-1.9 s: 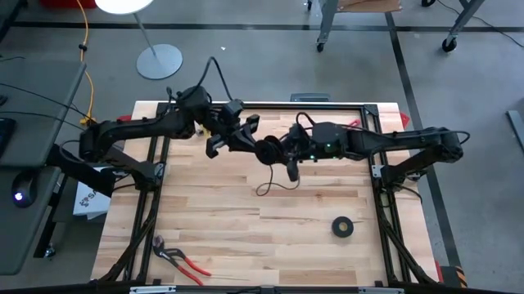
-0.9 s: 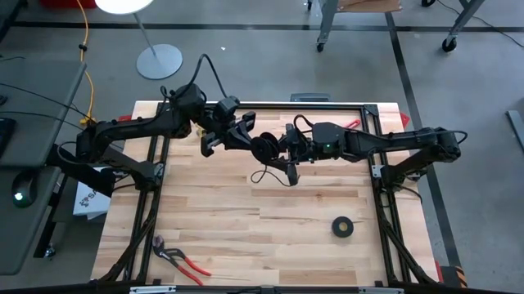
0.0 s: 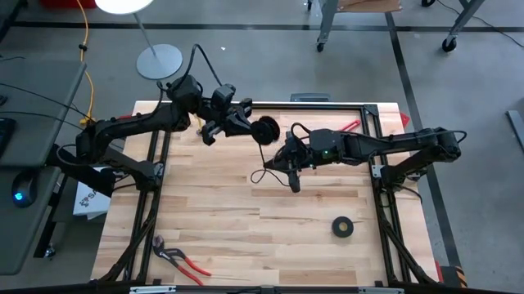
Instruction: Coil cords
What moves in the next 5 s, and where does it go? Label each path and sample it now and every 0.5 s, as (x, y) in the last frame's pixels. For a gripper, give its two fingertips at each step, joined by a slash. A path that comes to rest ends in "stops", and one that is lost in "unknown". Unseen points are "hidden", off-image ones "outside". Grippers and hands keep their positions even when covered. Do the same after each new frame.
black spool: (265, 131) (257, 116) (242, 139) (245, 163) (248, 155) (250, 150) (253, 138) (254, 129) (254, 121) (252, 114) (249, 106)
black cord: (264, 169) (266, 170) (278, 173) (260, 195) (260, 186) (264, 174) (265, 169) (266, 165) (265, 162) (265, 159) (264, 157)
robot's left gripper: (256, 132)/(256, 132) (248, 118)/(248, 118) (235, 140)/(235, 140) (238, 164)/(238, 164) (240, 154)/(240, 154) (242, 151)/(242, 151) (244, 141)/(244, 141) (247, 129)/(247, 129) (245, 124)/(245, 124) (245, 121)/(245, 121) (243, 112)/(243, 112)
robot's right gripper: (264, 167)/(264, 166) (267, 178)/(267, 178) (277, 164)/(277, 164) (276, 151)/(276, 151) (278, 146)/(278, 146) (282, 158)/(286, 148) (287, 159)/(291, 149) (256, 160)/(260, 150) (251, 152)/(255, 143) (250, 156)/(253, 147) (251, 155)/(253, 151)

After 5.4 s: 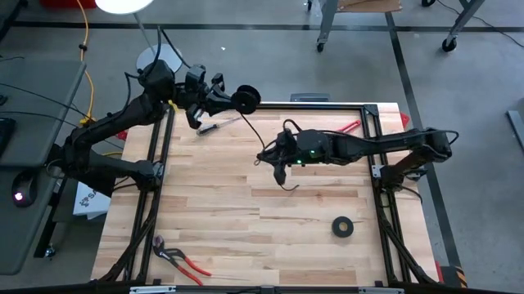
black spool: (246, 100) (247, 125) (254, 153) (270, 176) (276, 169) (282, 163) (288, 139) (283, 118) (272, 109) (260, 102) (258, 99)
black cord: (264, 156) (270, 153) (276, 156) (277, 158) (271, 159) (264, 160) (266, 160) (267, 160) (271, 157) (264, 145) (261, 144)
robot's left gripper: (239, 104)/(239, 104) (231, 126)/(231, 126) (247, 156)/(247, 156) (262, 174)/(262, 174) (267, 171)/(267, 171) (270, 165)/(270, 165) (280, 147)/(280, 147) (276, 117)/(276, 117) (263, 113)/(263, 113) (251, 107)/(251, 107) (249, 104)/(249, 104)
robot's right gripper: (257, 157)/(257, 157) (277, 150)/(277, 150) (280, 150)/(280, 150) (280, 146)/(280, 146) (278, 138)/(278, 138) (269, 141)/(269, 141) (267, 144)/(267, 144) (268, 149)/(268, 149) (266, 145)/(267, 136) (267, 144)/(270, 134) (261, 136)/(264, 127)

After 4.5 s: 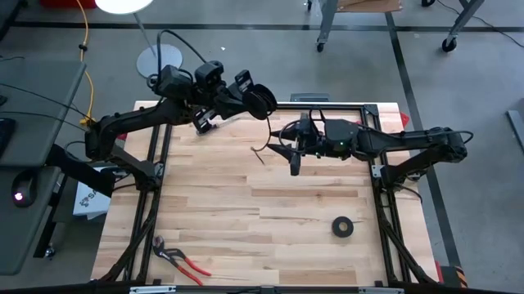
black spool: (260, 102) (258, 99) (256, 99) (251, 99) (246, 99) (242, 99) (242, 93) (242, 88) (241, 87) (238, 88) (235, 86)
black cord: (264, 145) (261, 144) (262, 140) (266, 140) (270, 139) (273, 139) (269, 141) (264, 144) (251, 138) (247, 129) (249, 125)
robot's left gripper: (251, 107)/(251, 107) (249, 104)/(249, 104) (247, 104)/(247, 104) (246, 103)/(246, 103) (246, 90)/(246, 90) (234, 101)/(234, 101) (235, 93)/(235, 93) (236, 90)/(236, 90) (234, 93)/(234, 93) (230, 95)/(230, 95) (228, 93)/(228, 93)
robot's right gripper: (267, 144)/(270, 134) (261, 136)/(264, 127) (263, 135)/(265, 129) (264, 134)/(264, 133) (270, 146)/(270, 146) (280, 143)/(280, 143) (281, 144)/(281, 144) (263, 143)/(264, 138) (244, 138)/(249, 129) (236, 124)/(241, 115) (241, 126)/(249, 116)

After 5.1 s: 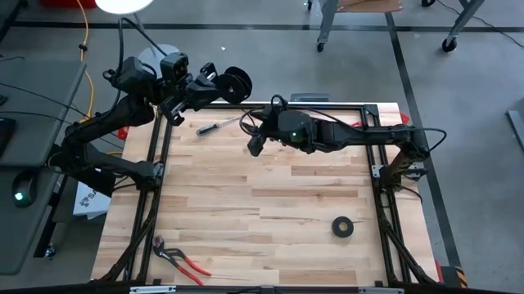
black spool: (234, 85) (235, 83) (239, 86) (245, 93) (250, 97) (255, 101) (258, 102) (257, 99) (254, 97) (252, 95) (246, 91)
black cord: (249, 124) (247, 125) (251, 129) (259, 137) (262, 142) (266, 147) (266, 135) (260, 105) (257, 112) (254, 119) (250, 122)
robot's left gripper: (226, 91)/(226, 91) (227, 90)/(227, 90) (227, 85)/(227, 85) (238, 109)/(238, 109) (239, 115)/(239, 115) (243, 110)/(243, 110) (253, 104)/(253, 104) (250, 106)/(250, 106) (244, 97)/(244, 97) (242, 100)/(242, 100) (235, 88)/(235, 88)
robot's right gripper: (242, 123)/(250, 115) (247, 115)/(247, 115) (255, 123)/(255, 123) (266, 140)/(266, 140) (268, 151)/(268, 151) (272, 157)/(272, 157) (275, 168)/(275, 168) (275, 157)/(275, 157) (256, 131)/(260, 124) (249, 117)/(256, 107) (276, 111)/(284, 102)

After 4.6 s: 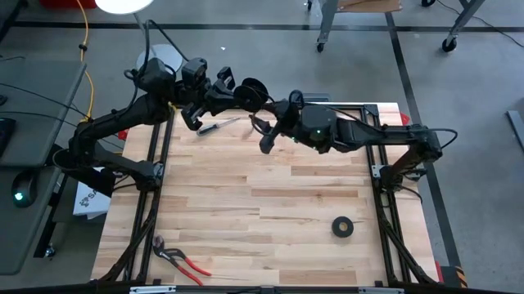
black spool: (251, 95) (245, 90) (238, 85) (236, 85) (243, 79) (259, 91) (269, 93) (268, 84) (259, 69) (253, 75) (249, 107)
black cord: (253, 120) (249, 122) (245, 125) (241, 125) (246, 119) (254, 127) (263, 131) (266, 131) (265, 129) (266, 138) (267, 157)
robot's left gripper: (243, 100)/(243, 100) (235, 86)/(235, 86) (230, 88)/(230, 88) (228, 89)/(228, 89) (235, 85)/(235, 85) (251, 95)/(251, 95) (266, 102)/(266, 102) (262, 89)/(262, 89) (252, 74)/(252, 74) (245, 75)/(245, 75) (241, 109)/(241, 109)
robot's right gripper: (250, 115)/(258, 104) (285, 105)/(294, 96) (323, 69)/(338, 65) (297, 115)/(307, 108) (276, 134)/(283, 126) (260, 124)/(264, 116) (260, 120)/(264, 111) (262, 122)/(262, 122) (264, 133)/(264, 133) (269, 145)/(269, 145) (268, 160)/(268, 160)

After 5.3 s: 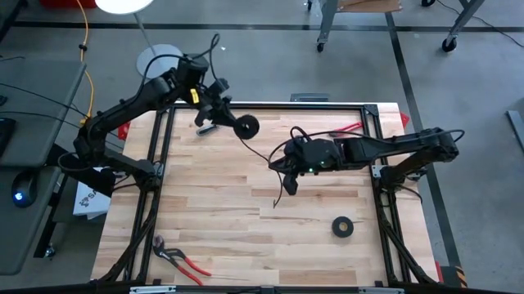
black spool: (246, 127) (248, 136) (255, 126) (260, 111) (253, 100) (250, 94) (254, 100) (254, 100) (253, 95) stops
black cord: (269, 167) (269, 161) (273, 170) (278, 176) (288, 181) (257, 166) (256, 162) (256, 161) stops
robot's left gripper: (239, 127)/(239, 127) (240, 137)/(240, 137) (249, 138)/(249, 138) (254, 113)/(254, 113) (246, 102)/(246, 102) (242, 97)/(242, 97) (247, 105)/(247, 105) (245, 102)/(245, 102) (244, 98)/(244, 98) (244, 98)/(244, 98) (244, 89)/(244, 89)
robot's right gripper: (269, 166)/(269, 166) (270, 165)/(270, 165) (272, 171)/(272, 171) (292, 188)/(292, 188) (304, 209)/(304, 209) (297, 206)/(299, 195) (267, 137)/(274, 127) (256, 130)/(262, 120) (252, 132)/(257, 122) (254, 129)/(256, 125) (255, 140)/(255, 140)

